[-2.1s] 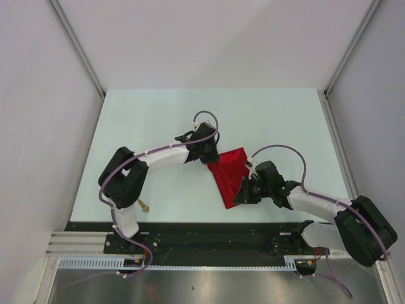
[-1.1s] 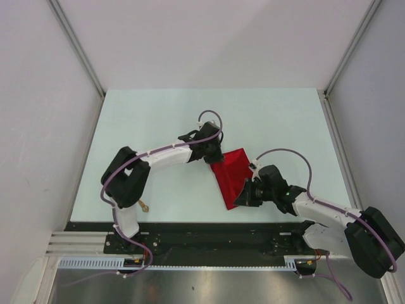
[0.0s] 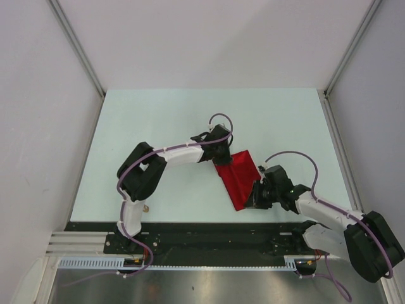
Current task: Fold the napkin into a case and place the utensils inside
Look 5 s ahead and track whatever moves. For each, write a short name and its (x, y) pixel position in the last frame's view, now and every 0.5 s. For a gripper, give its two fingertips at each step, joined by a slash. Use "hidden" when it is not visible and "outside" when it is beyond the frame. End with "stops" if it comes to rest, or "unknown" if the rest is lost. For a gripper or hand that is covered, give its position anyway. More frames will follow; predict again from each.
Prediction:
robot's left gripper: (231, 162)/(231, 162) (232, 160)/(232, 160) (232, 161)/(236, 160) (233, 148)/(242, 147) (222, 154)/(222, 154) (216, 157)/(216, 157) (224, 160)/(224, 160) (227, 153)/(227, 153) (229, 158)/(229, 158) (230, 157)/(230, 157) (227, 151)/(232, 151)
robot's right gripper: (244, 206)/(247, 206) (240, 189)/(252, 190) (243, 180)/(245, 180) (246, 178)/(246, 178) (243, 174)/(251, 174) (227, 152)/(235, 152) (235, 153)/(238, 153) (239, 158)/(248, 158) (248, 185)/(258, 187) (248, 191)/(253, 192) (250, 195)/(250, 195)

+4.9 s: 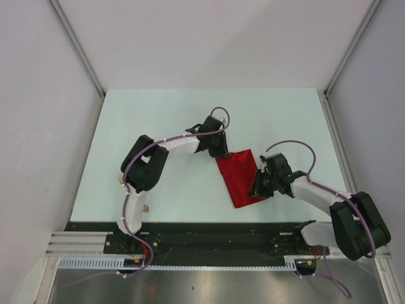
robot's left gripper: (229, 157)/(230, 157) (230, 159)/(231, 159) (230, 177)/(230, 177) (229, 175)/(229, 175) (237, 180)/(237, 180) (233, 183)/(233, 183) (235, 173)/(235, 173) (225, 161)/(227, 160) (223, 161)/(227, 160) (226, 165)/(232, 161) (230, 162)/(236, 155)
robot's right gripper: (249, 195)/(249, 195) (247, 192)/(255, 193) (236, 197)/(236, 197) (247, 182)/(256, 185) (261, 171)/(274, 177) (253, 170)/(267, 168) (252, 175)/(262, 171) (250, 170)/(253, 169) (248, 171)/(248, 171) (242, 169)/(242, 169) (244, 170)/(244, 170)

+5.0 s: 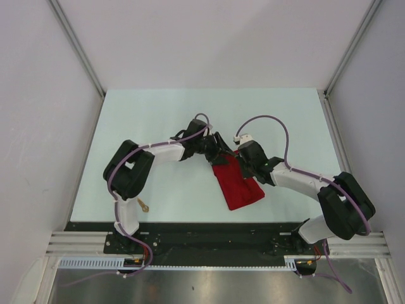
robot's left gripper: (230, 162)/(236, 156) (233, 160)/(240, 153) (234, 161)/(243, 154) (235, 164)/(244, 158) (240, 161)/(241, 160) (241, 166)/(241, 166) (240, 169)/(240, 169) (239, 168)/(239, 168) (237, 169)/(237, 169) (230, 167)/(236, 164) (220, 164)/(221, 164)
robot's right gripper: (244, 170)/(244, 170) (243, 165)/(243, 165) (244, 165)/(244, 165) (243, 164)/(243, 164) (241, 165)/(241, 165) (242, 164)/(253, 162) (240, 178)/(251, 177) (238, 185)/(244, 184) (236, 186)/(236, 186) (229, 184)/(229, 184) (226, 184)/(226, 184)

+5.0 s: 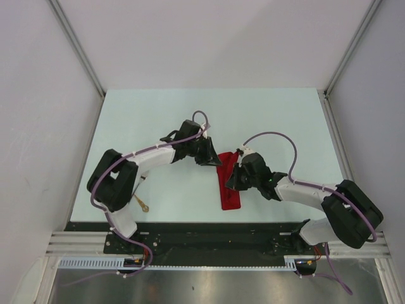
robot's left gripper: (220, 164)/(221, 164) (222, 178)/(222, 178) (216, 175)/(226, 173) (222, 170)/(231, 169) (222, 172)/(224, 172) (221, 173)/(222, 173) (221, 172)/(222, 172) (214, 163)/(218, 161) (218, 160)/(218, 160) (216, 160)/(218, 160) (211, 160)/(219, 156)
robot's right gripper: (226, 184)/(226, 184) (225, 189)/(225, 189) (223, 190)/(223, 190) (224, 191)/(224, 191) (225, 189)/(230, 188) (232, 167)/(240, 167) (225, 164)/(232, 163) (223, 163)/(229, 163) (220, 161)/(225, 160) (221, 162)/(221, 162) (224, 163)/(229, 162)

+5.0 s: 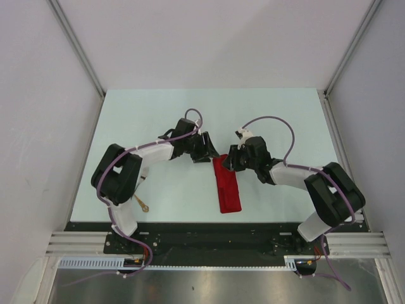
robot's left gripper: (211, 160)/(219, 157) (217, 157)/(225, 155) (219, 158)/(225, 157) (221, 158)/(228, 157) (225, 158)/(227, 157) (226, 158)/(226, 158) (227, 160)/(227, 160) (228, 161)/(228, 161) (229, 162)/(229, 162) (219, 161)/(227, 158) (220, 161)/(220, 161)
robot's right gripper: (223, 163)/(227, 163) (235, 164)/(240, 164) (231, 168)/(234, 168) (227, 167)/(227, 167) (226, 170)/(226, 170) (226, 167)/(229, 167) (225, 166)/(230, 165) (222, 167)/(228, 165) (225, 166)/(228, 165) (230, 165)/(230, 165) (232, 166)/(232, 166)

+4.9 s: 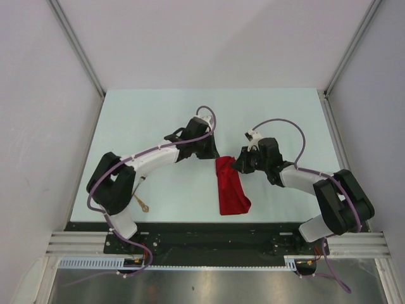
robot's left gripper: (219, 157)/(219, 157) (221, 165)/(226, 166) (219, 165)/(224, 166) (223, 164)/(223, 164) (223, 166)/(223, 166) (221, 165)/(221, 165) (218, 163)/(218, 163) (218, 164)/(218, 164) (219, 164)/(219, 164) (215, 167)/(215, 167) (210, 165)/(210, 165)
robot's right gripper: (232, 166)/(232, 166) (233, 167)/(233, 167) (232, 168)/(232, 168) (229, 169)/(229, 169) (223, 170)/(223, 170) (220, 167)/(220, 167) (219, 166)/(224, 167) (224, 166)/(227, 166) (220, 167)/(220, 167) (215, 165)/(215, 165) (215, 165)/(219, 165)

